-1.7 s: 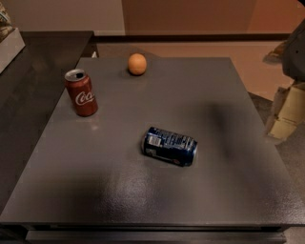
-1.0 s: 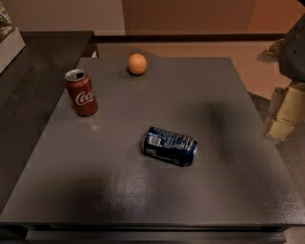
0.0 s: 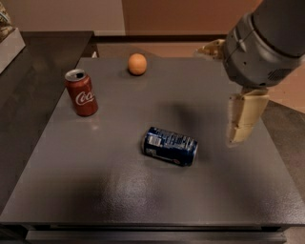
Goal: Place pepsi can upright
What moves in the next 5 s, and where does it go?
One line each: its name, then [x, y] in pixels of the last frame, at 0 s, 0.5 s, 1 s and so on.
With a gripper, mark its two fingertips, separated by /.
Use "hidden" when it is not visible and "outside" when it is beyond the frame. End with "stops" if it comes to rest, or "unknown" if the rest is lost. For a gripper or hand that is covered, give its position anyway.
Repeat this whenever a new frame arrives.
robot gripper: [231, 145]/[195, 53] [223, 135]/[172, 49] [221, 126]/[154, 52] [220, 118]/[142, 61] [220, 112]/[137, 72] [220, 109]/[133, 79] [216, 106]/[128, 82] [211, 102]/[122, 93] [207, 98]/[124, 114] [203, 96]/[132, 132] [201, 96]/[144, 144]

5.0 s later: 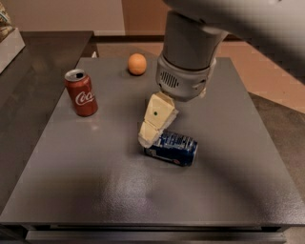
robot gripper: [201, 96]/[144, 144] [197, 102]/[157, 159] [196, 108]/[165, 171] [196, 114]/[171, 181] [192, 121]/[170, 189] [187, 122]/[163, 191] [184, 123]/[160, 190] [183, 123]/[160, 188] [183, 122]/[161, 186] [181, 126]/[164, 181] [175, 139]/[170, 170]

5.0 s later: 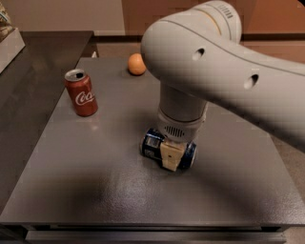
blue pepsi can: [168, 149] [164, 146] [158, 139] [152, 129] [156, 121] [161, 116] [159, 113] [158, 112] [165, 111] [172, 109] [175, 107]
robot gripper: [175, 139]/[170, 170] [173, 136]/[164, 167] [168, 131]/[155, 160] [167, 124]/[145, 149] [174, 121]/[143, 136] [179, 120]/[142, 125] [177, 120]/[139, 117] [176, 120]/[137, 111] [179, 122]/[144, 108] [183, 124]/[152, 104] [186, 123]/[156, 102]

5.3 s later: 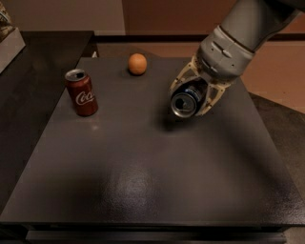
blue pepsi can: [189, 97] [198, 86] [199, 84] [205, 79] [215, 69] [218, 54] [217, 43] [212, 44] [205, 51] [197, 63] [189, 74]
robot gripper: [198, 115]/[171, 91] [206, 103]/[181, 78] [204, 101]/[183, 73] [208, 96]/[190, 66] [217, 87]/[203, 54] [220, 72]/[206, 37] [216, 61]/[205, 25] [209, 60]/[203, 23] [200, 65]/[199, 29] [189, 75]/[194, 40] [179, 84]/[189, 51]

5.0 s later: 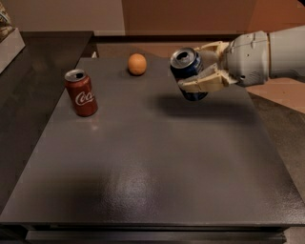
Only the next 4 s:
blue pepsi can: [189, 74] [190, 80] [189, 88] [187, 92] [186, 95] [186, 99] [187, 102] stops
robot gripper: [179, 84]/[189, 51] [179, 88]/[191, 59] [178, 94]/[192, 68] [176, 98]/[191, 74] [175, 101]/[191, 78] [176, 103]/[191, 81] [177, 106]/[192, 84] [177, 107]/[192, 86] [176, 109]/[192, 87]

